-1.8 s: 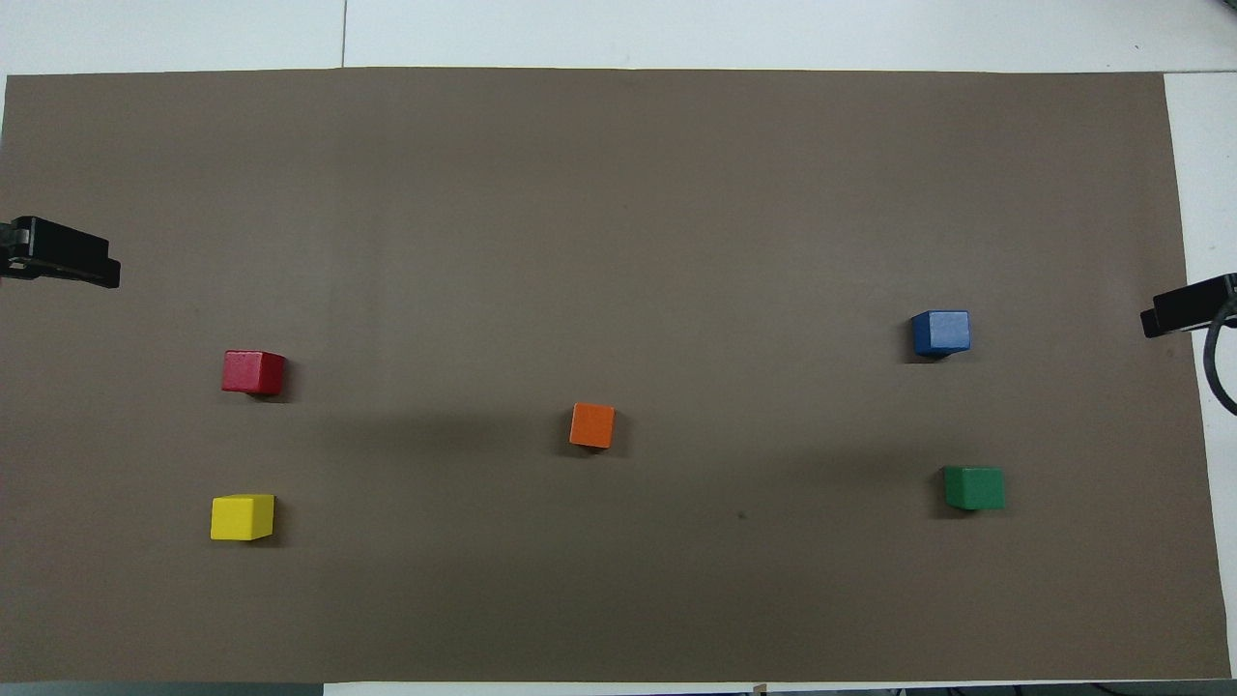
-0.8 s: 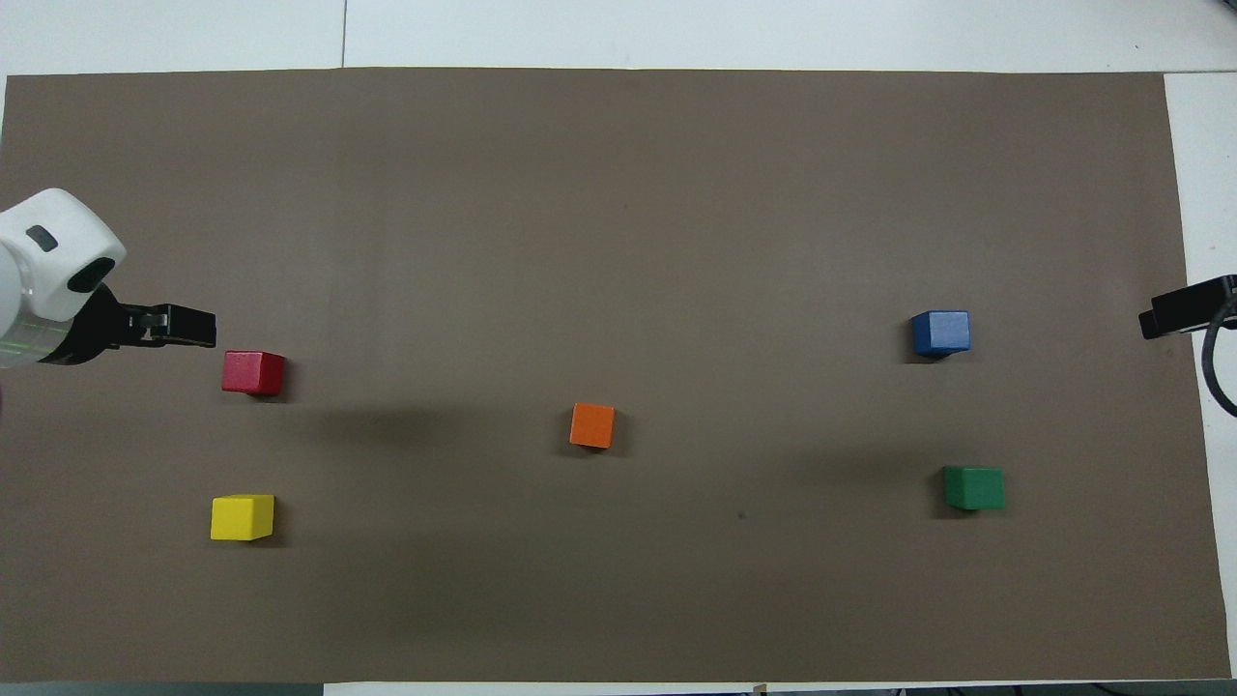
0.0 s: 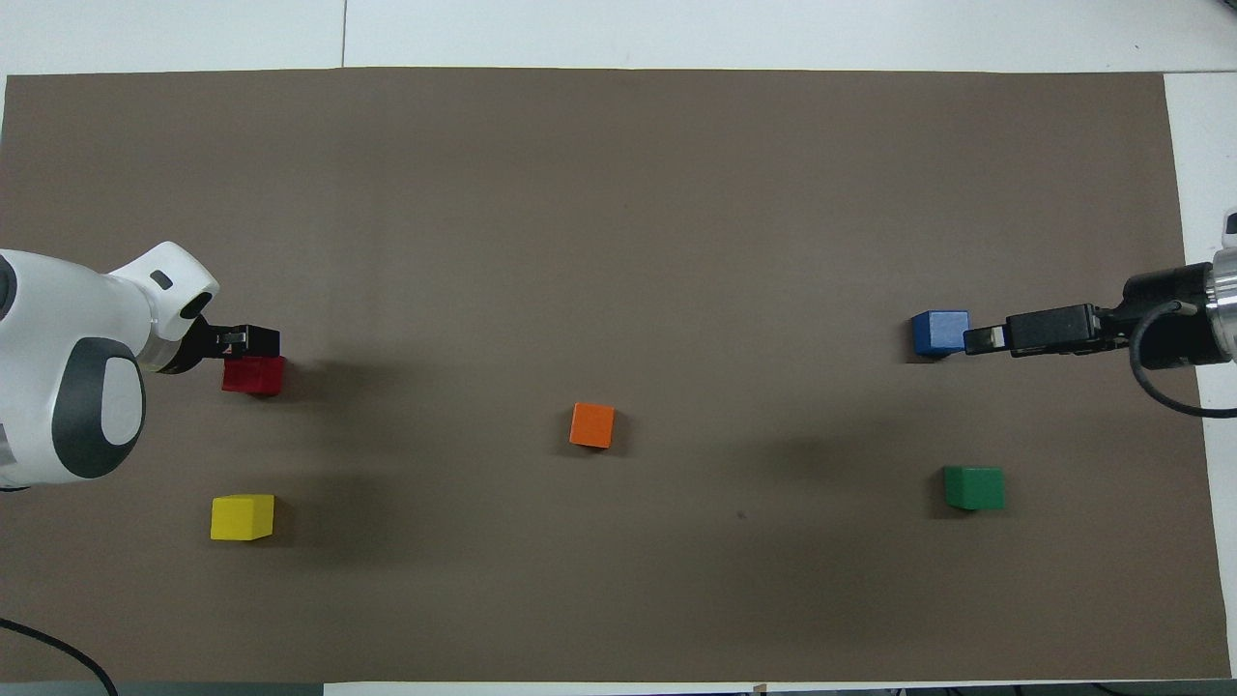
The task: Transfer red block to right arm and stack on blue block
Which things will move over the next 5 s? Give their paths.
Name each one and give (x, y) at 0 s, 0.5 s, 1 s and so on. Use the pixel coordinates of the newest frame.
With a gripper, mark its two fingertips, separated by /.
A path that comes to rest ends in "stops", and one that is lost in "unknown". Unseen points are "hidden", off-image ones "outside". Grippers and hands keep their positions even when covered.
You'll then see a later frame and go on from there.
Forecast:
red block: (253, 373) (254, 372) (255, 370) (266, 359) (432, 421) (526, 454) (551, 430) (591, 407) (604, 428) (604, 425) (589, 403)
robot's left gripper: (266, 347)/(194, 351) (282, 370)/(213, 374) (276, 370)/(238, 375) (295, 344)/(251, 365) (464, 392)/(428, 440) (560, 410)/(544, 473) (586, 349)/(594, 416) (598, 379)/(607, 442) (614, 397)/(621, 460) (610, 390)/(618, 461) (507, 332)/(513, 443)
robot's right gripper: (1006, 346)/(966, 343) (913, 342)/(913, 339) (812, 379)/(848, 372) (759, 385)/(834, 370) (656, 389)/(744, 369) (614, 404)/(700, 381) (584, 423)/(662, 403) (562, 417)/(648, 397) (558, 415)/(616, 402) (557, 410)/(608, 399) (554, 400)/(605, 390)

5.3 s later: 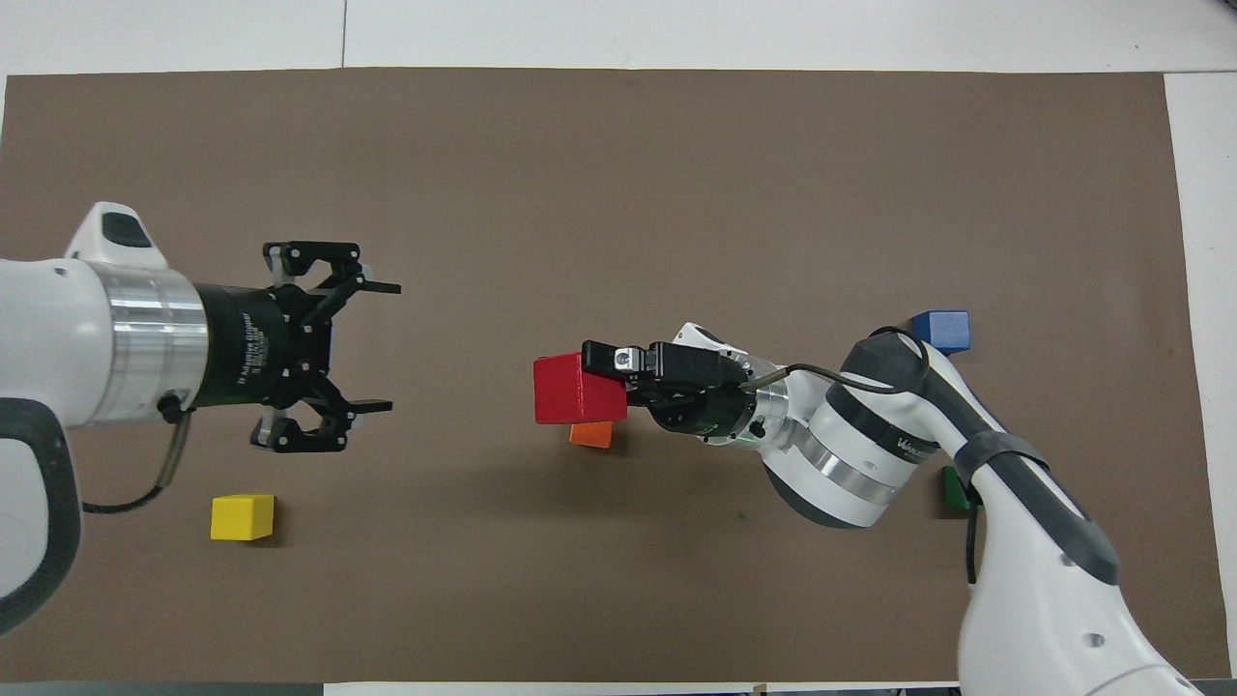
red block: (580, 389) (587, 364) (712, 381) (864, 387) (947, 373) (968, 354) (958, 329) stops
robot's left gripper: (382, 287)/(376, 395) (203, 288)/(135, 358) (106, 286)/outside (111, 295)/outside (109, 302)/outside (128, 290)/(15, 304) (127, 288)/(15, 303) (134, 294)/(22, 307) (138, 296)/(27, 309) (132, 303)/(20, 316) (134, 306)/(22, 320)
robot's right gripper: (543, 368)/(587, 354) (589, 351)/(610, 322) (696, 379)/(676, 359) (867, 369)/(825, 366) (972, 363)/(925, 362) (980, 331)/(935, 327) (973, 315)/(929, 310) (965, 316)/(922, 311) (970, 316)/(927, 311) (976, 315)/(931, 306) (997, 320)/(927, 305)

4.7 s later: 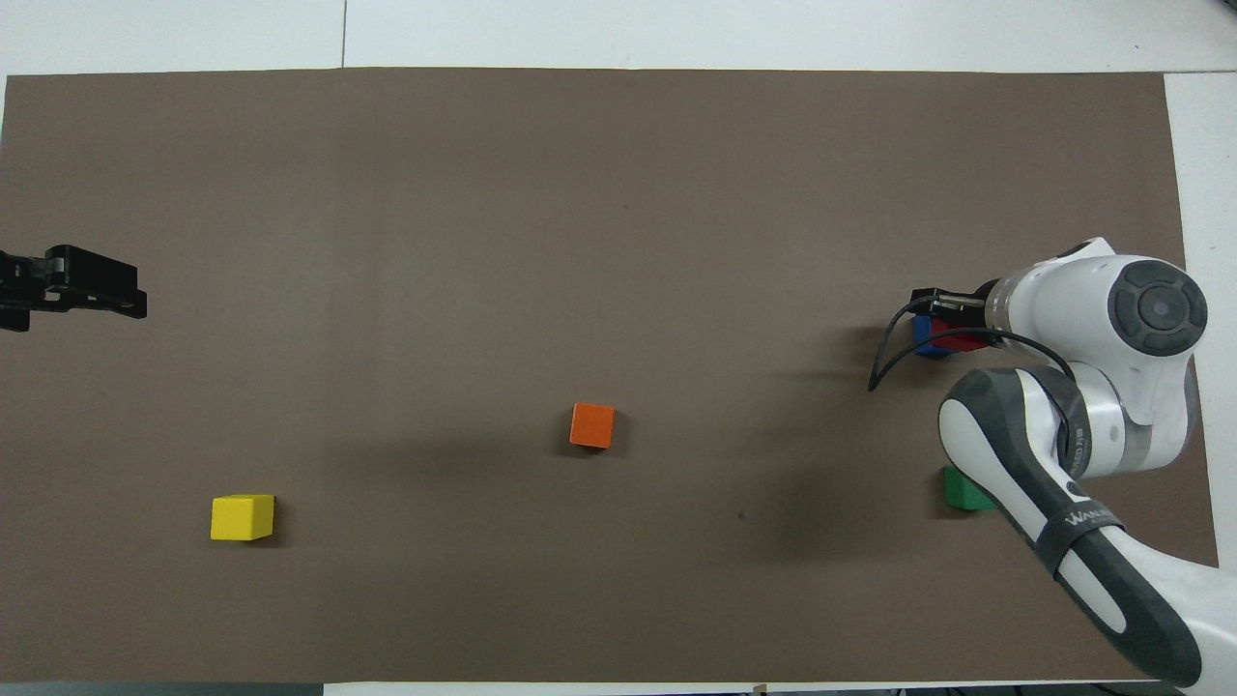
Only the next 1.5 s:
robot's right gripper: (986, 320)/(921, 306) (1045, 291)/(964, 286) (1140, 299)/(1041, 310) (1227, 321)/(1121, 335)

